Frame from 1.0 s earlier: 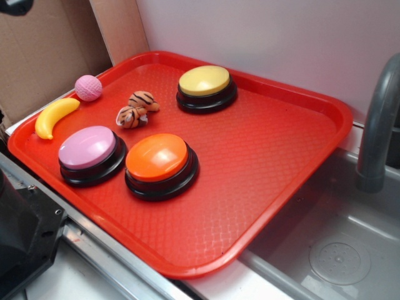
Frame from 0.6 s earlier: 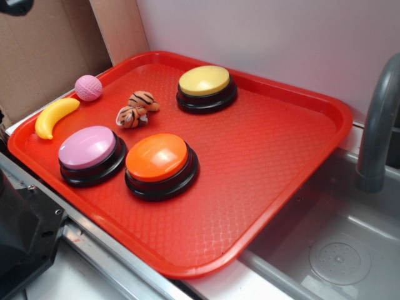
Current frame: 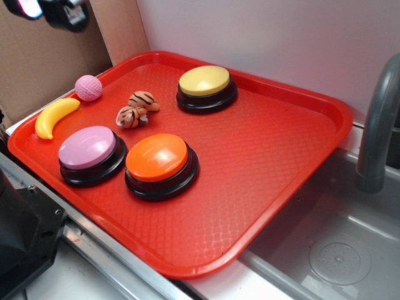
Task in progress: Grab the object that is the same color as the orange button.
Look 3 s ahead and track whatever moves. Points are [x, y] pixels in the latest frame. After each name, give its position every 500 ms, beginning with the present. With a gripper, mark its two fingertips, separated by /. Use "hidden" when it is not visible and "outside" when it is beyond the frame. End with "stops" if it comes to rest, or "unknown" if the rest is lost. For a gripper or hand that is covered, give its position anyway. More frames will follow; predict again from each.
orange striped plush tiger: [137, 110] [137, 110] [137, 110] [137, 110] [134, 110] [127, 95] [125, 55]
robot's right gripper: [43, 22]/[78, 30] [68, 54]/[103, 62] [101, 82]/[131, 92] [116, 109]/[146, 119] [124, 116]/[149, 124] [117, 103]/[137, 107] [115, 64]/[138, 68]

